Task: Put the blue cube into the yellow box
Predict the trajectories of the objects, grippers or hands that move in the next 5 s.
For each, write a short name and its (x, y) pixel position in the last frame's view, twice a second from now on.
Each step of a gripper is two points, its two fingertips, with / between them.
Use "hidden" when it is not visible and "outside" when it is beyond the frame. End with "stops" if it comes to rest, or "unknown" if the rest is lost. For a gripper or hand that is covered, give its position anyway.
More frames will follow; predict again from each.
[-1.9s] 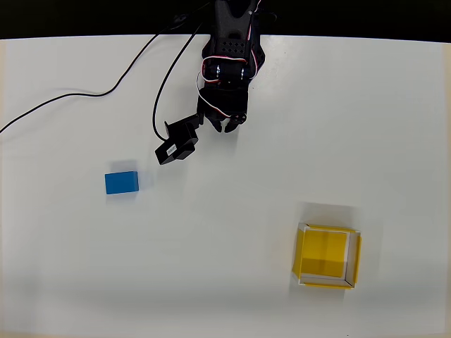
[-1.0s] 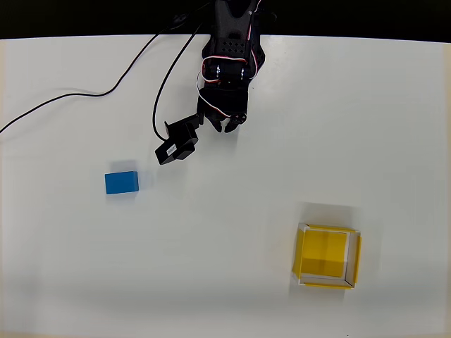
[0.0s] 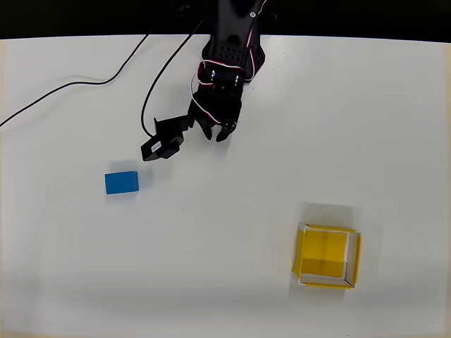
blue cube: (122, 182) (122, 182) (122, 182) (122, 182) (122, 182) (122, 182) (122, 181) (127, 180) (129, 206) (180, 235) (252, 258)
gripper: (211, 140)/(213, 140) (154, 168)/(177, 194) (115, 164)/(120, 203) (115, 165)/(112, 205) (121, 164)/(120, 203) (124, 166)/(125, 200) (123, 168)/(126, 195) (127, 171)/(131, 188) (126, 193)/(135, 209) (162, 239)/(182, 247) (237, 272)/(260, 271)

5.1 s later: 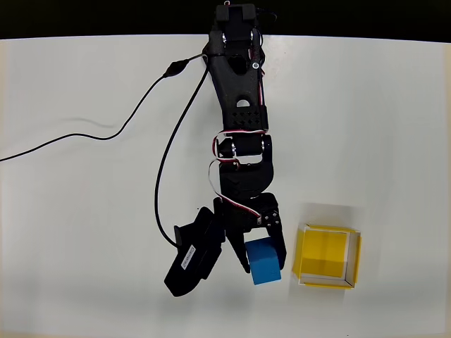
blue cube: (263, 261) (303, 273) (341, 270) (346, 262) (338, 260) (332, 252) (327, 244) stops
gripper: (248, 275)/(272, 273) (292, 290)/(315, 284) (334, 287)/(353, 278) (342, 275)/(360, 267) (331, 271)/(348, 264) (330, 270)/(352, 261) (335, 277)/(354, 267) (267, 266)/(279, 264) (228, 205)/(239, 205) (231, 166)/(240, 166) (225, 150)/(234, 150)

